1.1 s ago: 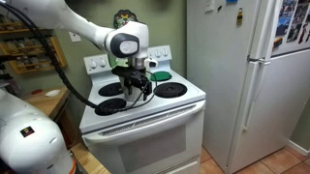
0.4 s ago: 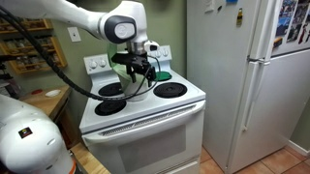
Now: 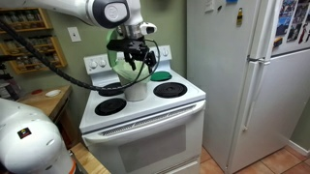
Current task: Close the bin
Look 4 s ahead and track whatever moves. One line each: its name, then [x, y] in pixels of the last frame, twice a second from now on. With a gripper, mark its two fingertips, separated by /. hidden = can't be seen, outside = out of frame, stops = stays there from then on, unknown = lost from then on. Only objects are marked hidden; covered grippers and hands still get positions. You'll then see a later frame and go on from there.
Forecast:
green bin lid: [112, 49] [112, 49] [112, 49] [112, 49] [113, 49] [115, 49] [121, 50] [131, 65] [132, 66]
gripper: [151, 73]/[135, 71] [148, 66]/[132, 64] [133, 44]/[115, 43] [120, 35]/[101, 31] [121, 33]/[104, 30] [125, 38]/[109, 36] [132, 40]/[117, 38] [142, 41]/[126, 39] [147, 46]/[131, 42]

